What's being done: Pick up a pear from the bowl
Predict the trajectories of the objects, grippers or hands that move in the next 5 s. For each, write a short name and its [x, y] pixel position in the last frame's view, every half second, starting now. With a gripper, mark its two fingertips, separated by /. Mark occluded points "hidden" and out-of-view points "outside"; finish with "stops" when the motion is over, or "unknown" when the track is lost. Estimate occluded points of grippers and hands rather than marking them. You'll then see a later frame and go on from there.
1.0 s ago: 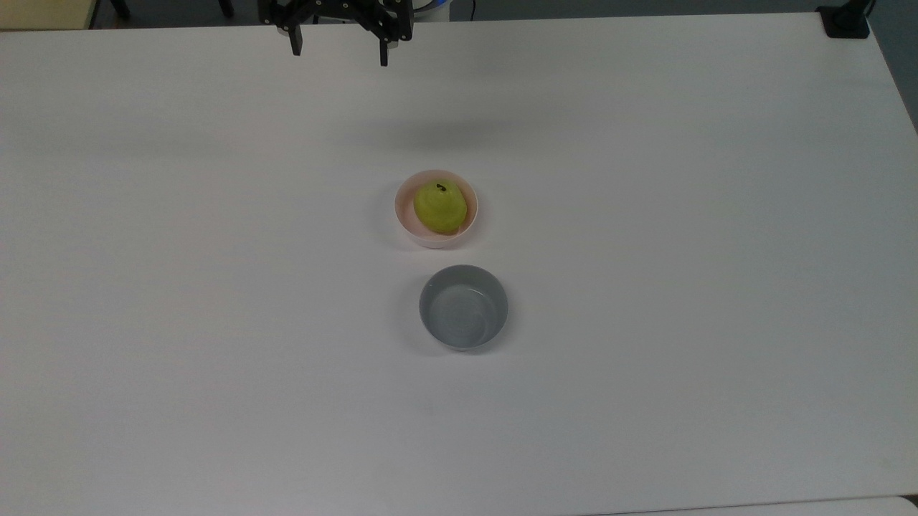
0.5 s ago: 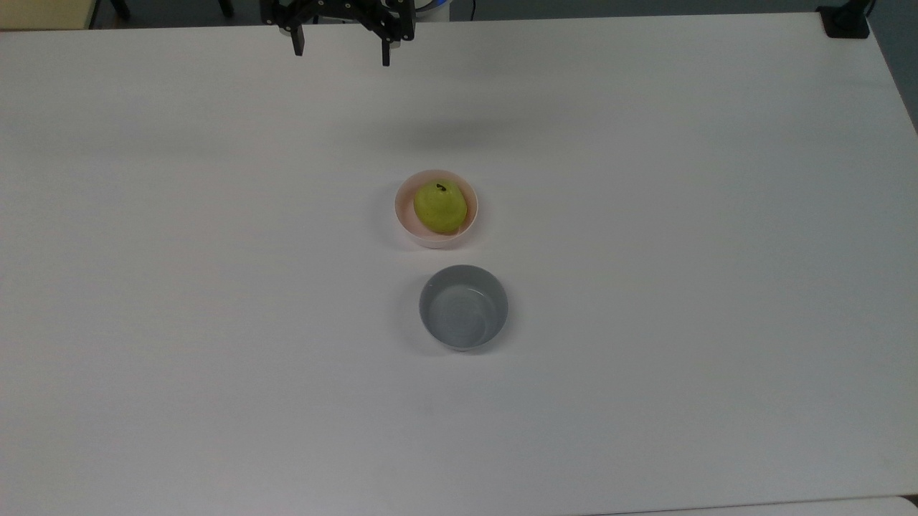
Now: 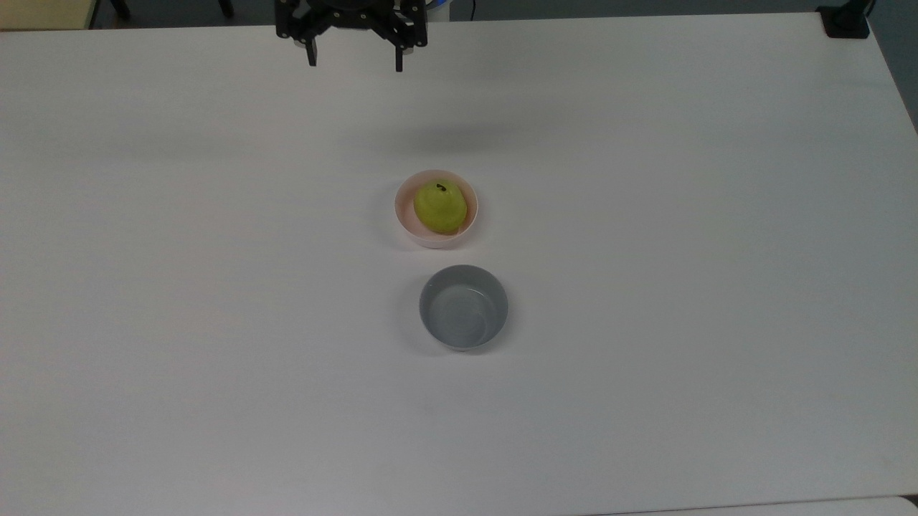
green pear: [440, 208] [440, 208] [440, 208] [440, 208] [440, 208] [441, 205] [438, 193] [394, 171] [286, 175] [269, 214] [274, 231]
gripper: [318, 66]/[395, 69] [373, 117]/[444, 112] [407, 176]/[470, 165] [417, 204]/[474, 192] [422, 214]/[468, 203] [424, 214]/[466, 205] [421, 198]/[465, 189] [372, 173]/[422, 167] [258, 179]/[308, 176] [249, 222]/[296, 219] [252, 236]/[299, 234]

